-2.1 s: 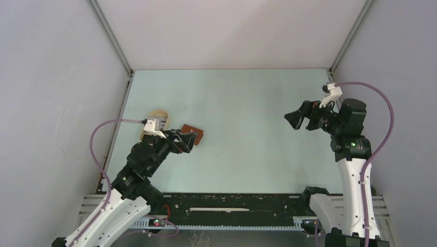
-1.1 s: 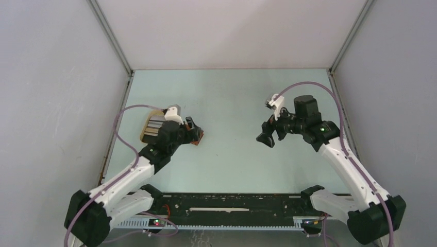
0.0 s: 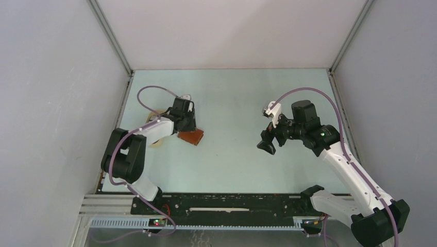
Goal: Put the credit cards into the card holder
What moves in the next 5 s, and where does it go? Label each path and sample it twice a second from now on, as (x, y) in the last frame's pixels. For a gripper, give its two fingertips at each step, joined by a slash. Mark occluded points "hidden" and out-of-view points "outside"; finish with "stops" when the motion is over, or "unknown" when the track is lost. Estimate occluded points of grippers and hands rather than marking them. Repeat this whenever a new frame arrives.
brown leather card holder: (191, 135) (191, 135) (192, 136) (193, 137) (195, 139) (200, 142) (203, 145) stops
robot's left gripper: (189, 128)/(195, 128) (190, 128)/(195, 128) (192, 129)/(197, 129) (193, 131)/(198, 131) (196, 131)/(196, 131) (206, 138)/(206, 138) (204, 137)/(211, 138) (193, 148)/(199, 146) (191, 150)/(195, 148) (194, 150)/(197, 148) (195, 150)/(198, 148)
robot's right gripper: (258, 146)/(266, 130) (258, 146)/(267, 130) (258, 146)/(267, 130) (258, 146)/(267, 130) (258, 146)/(267, 130) (257, 146)/(266, 130) (255, 148)/(263, 133) (232, 151)/(237, 138) (203, 143)/(208, 135) (202, 147)/(207, 141) (206, 144)/(208, 141)

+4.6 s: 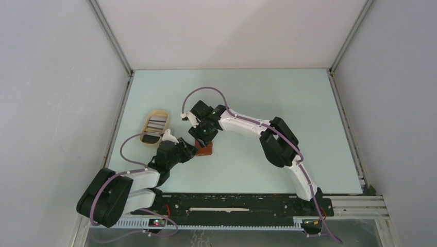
brown leather card holder: (203, 145) (205, 145) (208, 146) (217, 149) (217, 149) (217, 149) (218, 148) (220, 147) (220, 150) (216, 152) (216, 152)
robot's left gripper: (194, 150)/(198, 148) (195, 150)/(198, 149) (196, 151)/(199, 149) (195, 147)/(202, 145) (201, 155)/(207, 152) (206, 153)/(212, 150) (210, 151)/(214, 148) (212, 147)/(214, 147) (211, 149)/(212, 148) (201, 142)/(205, 142) (198, 155)/(203, 154)
robot's right gripper: (203, 147)/(208, 141) (206, 143)/(207, 142) (211, 144)/(211, 144) (216, 141)/(216, 141) (220, 146)/(223, 141) (218, 148)/(222, 140) (220, 146)/(221, 144) (222, 146)/(223, 145) (225, 145)/(225, 145) (222, 149)/(223, 140) (221, 153)/(225, 147)

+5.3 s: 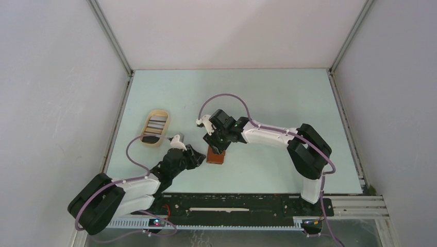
brown leather card holder: (216, 152) (216, 153) (217, 153) (217, 153) (218, 154) (220, 156) (224, 156) stops
robot's left gripper: (201, 156)/(205, 155) (204, 156)/(207, 156) (206, 157)/(208, 157) (206, 158)/(209, 157) (207, 157)/(209, 157) (207, 157)/(209, 156) (205, 150)/(210, 150) (208, 158)/(218, 160) (215, 156)/(226, 160) (218, 155)/(229, 159) (222, 153)/(222, 153)
robot's right gripper: (214, 152)/(218, 146) (216, 153)/(220, 148) (217, 154)/(221, 147) (220, 155)/(223, 150) (221, 153)/(221, 153) (225, 159)/(225, 159) (229, 156)/(229, 156) (231, 153)/(231, 153) stops

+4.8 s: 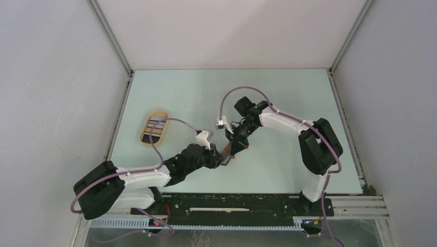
robot's left gripper: (221, 156)/(224, 156) (219, 151)/(219, 151) (213, 156)/(213, 156) (211, 159)/(211, 159) (211, 159)/(212, 159) (210, 161)/(210, 161) (211, 161)/(211, 161) (205, 159)/(211, 159) (229, 151)/(236, 154) (229, 151)/(243, 157) (229, 153)/(244, 158)
robot's right gripper: (231, 154)/(231, 154) (238, 155)/(238, 155) (254, 164)/(251, 160) (258, 157)/(254, 149) (239, 159)/(239, 153) (243, 156)/(243, 154) (248, 154)/(248, 154) (248, 149)/(248, 149) (249, 143)/(250, 143) (254, 138)/(255, 138) (255, 136)/(256, 135)

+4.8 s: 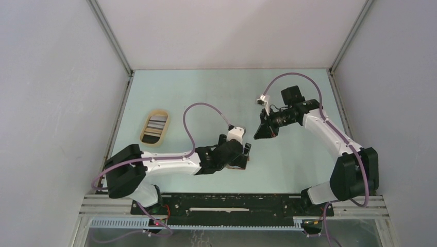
robot's right gripper: (255, 137)/(255, 137) (256, 135)/(257, 135) (254, 138)/(254, 138) (250, 142)/(251, 142) (249, 145)/(249, 145) (248, 145)/(248, 145) (246, 148)/(247, 148) stops

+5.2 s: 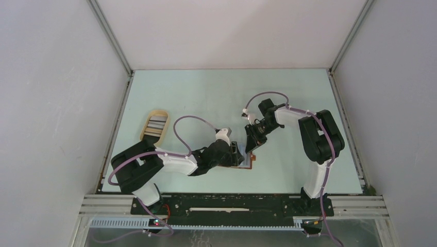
robot's left gripper: (235, 158)/(243, 158) (235, 158)/(243, 159) (235, 160)/(240, 160) (236, 162)/(243, 161) (230, 160)/(241, 159) (218, 158)/(228, 157) (223, 161)/(228, 161) (213, 149)/(222, 151) (165, 117)/(181, 111) (146, 120)/(154, 107) (150, 121)/(153, 111)
robot's right gripper: (246, 152)/(247, 151) (246, 152)/(248, 151) (247, 144)/(249, 143) (242, 153)/(242, 153) (234, 156)/(234, 156) (229, 159)/(229, 159) (234, 151)/(234, 151) (249, 154)/(247, 143) (245, 158)/(243, 147) (243, 154)/(243, 143) (246, 148)/(247, 138)

